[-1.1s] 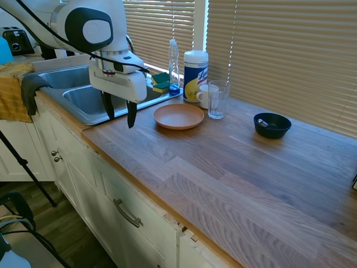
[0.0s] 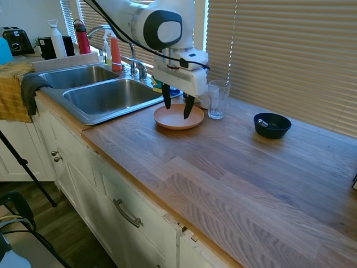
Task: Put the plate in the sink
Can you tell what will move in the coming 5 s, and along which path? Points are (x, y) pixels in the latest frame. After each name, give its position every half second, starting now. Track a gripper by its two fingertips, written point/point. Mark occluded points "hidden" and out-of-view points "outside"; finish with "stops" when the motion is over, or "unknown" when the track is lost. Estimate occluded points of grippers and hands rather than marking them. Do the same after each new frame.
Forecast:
orange plate: (178, 116) (178, 116) (178, 116) (176, 115) (171, 113) (170, 113) (148, 98) (125, 82) (116, 85) (112, 95) (108, 106)
gripper: (188, 116)/(172, 107) (202, 125)/(186, 114) (201, 126)/(186, 114) (195, 125)/(184, 116) (190, 123)/(185, 119) (188, 120)/(188, 120) (183, 104)/(183, 104) (147, 78)/(147, 78) (132, 83)/(132, 83) (128, 91)/(128, 91) (122, 103)/(122, 103)

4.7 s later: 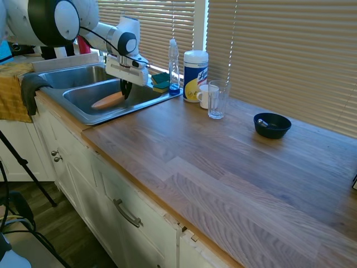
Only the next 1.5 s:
orange plate: (109, 100) (107, 111) hidden hidden
gripper: (125, 97)/(125, 97) (121, 108)/(121, 108) (122, 110)/(122, 110) (124, 104)/(118, 102)

